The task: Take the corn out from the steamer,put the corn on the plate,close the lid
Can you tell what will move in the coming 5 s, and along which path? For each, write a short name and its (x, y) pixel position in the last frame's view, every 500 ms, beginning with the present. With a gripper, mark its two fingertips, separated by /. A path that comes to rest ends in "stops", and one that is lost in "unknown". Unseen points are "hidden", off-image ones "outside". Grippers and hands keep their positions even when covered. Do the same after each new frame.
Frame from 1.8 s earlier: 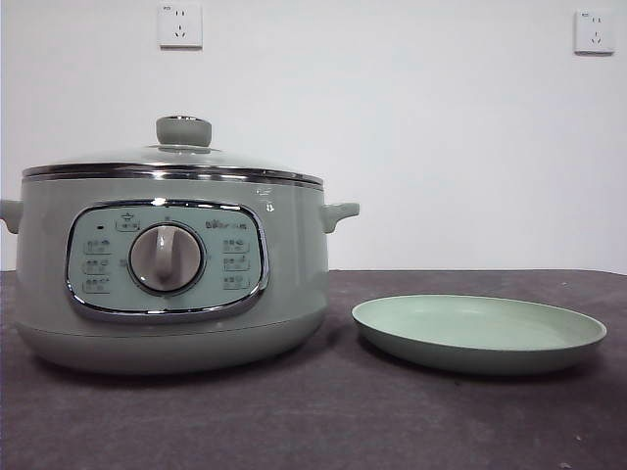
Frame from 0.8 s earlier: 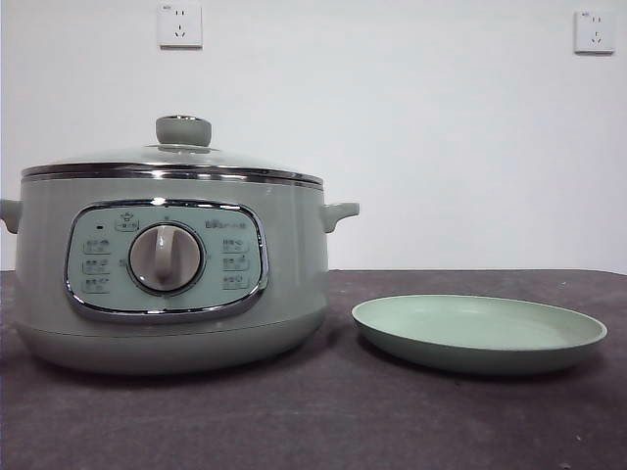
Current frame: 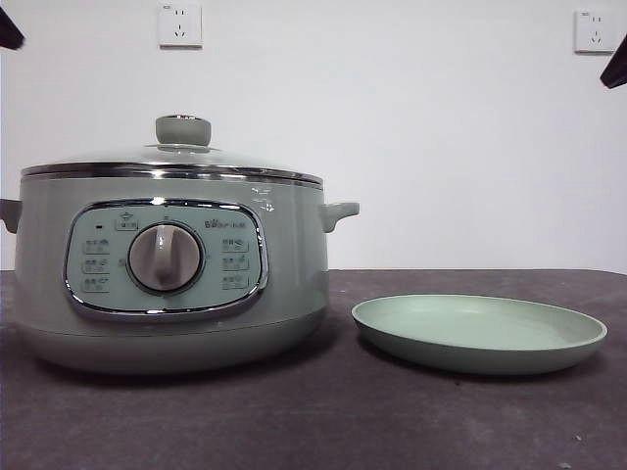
glass lid with knob: (172, 158) (172, 158) (172, 158) (172, 158) (172, 158) (135, 107) (55, 37) (0, 0) stops
left gripper: (0, 83)/(22, 44) (20, 93)/(64, 53) (84, 93)/(137, 57) (138, 126)/(194, 102) (164, 141)/(214, 130) (127, 80)/(172, 73) outside outside outside outside outside
right gripper: (604, 84)/(625, 127) (574, 82)/(625, 126) (565, 80)/(625, 125) (564, 79)/(625, 125) (564, 79)/(625, 125) (499, 53)/(557, 107) (348, 53)/(408, 106) (212, 110)/(275, 145) (165, 213)/(223, 222) (177, 273)/(222, 275) (223, 207)/(261, 202)

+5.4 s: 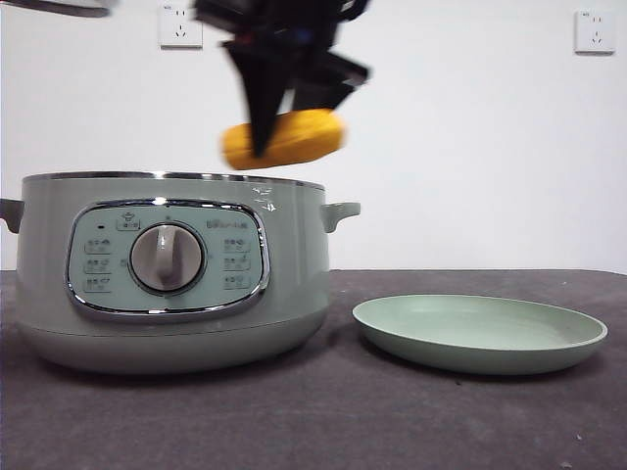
glass lid with knob: (0, 0) (66, 29) (79, 37) (81, 34) (81, 33) (89, 39) (137, 104) (168, 150) (173, 159) stops
yellow corn cob: (283, 139) (429, 139) (489, 208) (486, 302) (477, 320) stops
left gripper: outside outside outside outside outside outside outside (166, 129)/(210, 122) (159, 134)/(215, 123) (97, 52)/(148, 35) (32, 63)/(56, 39)
right gripper: (259, 157)/(292, 145) (404, 162)/(436, 144) (463, 235)/(493, 211) (460, 326)/(491, 304) (448, 329)/(487, 313) (446, 242)/(497, 241) (491, 114)/(545, 121) (522, 50)/(577, 61) (523, 46)/(579, 57) (526, 31)/(551, 36) (552, 76)/(561, 82)

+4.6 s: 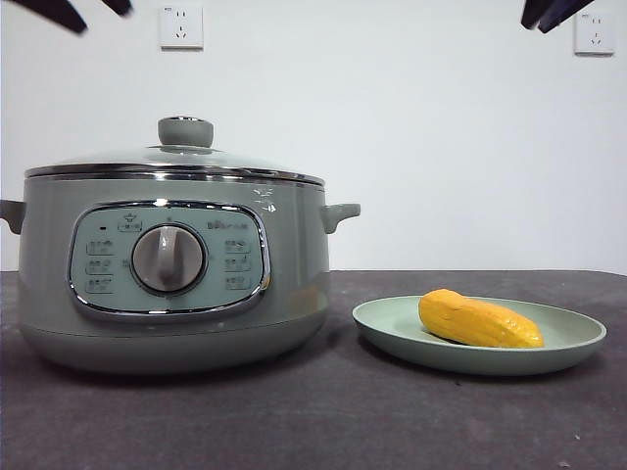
left gripper: (83, 30)/(128, 13) (23, 68)/(44, 44) outside outside outside outside outside outside outside outside outside
right gripper: (527, 27)/(544, 30) (557, 84)/(564, 90) (568, 104)/(572, 112) (567, 103)/(571, 112) (567, 103)/(571, 112) (567, 103)/(571, 112) (567, 103)/(571, 112) (567, 103)/(571, 112) (572, 102)/(577, 111) outside outside

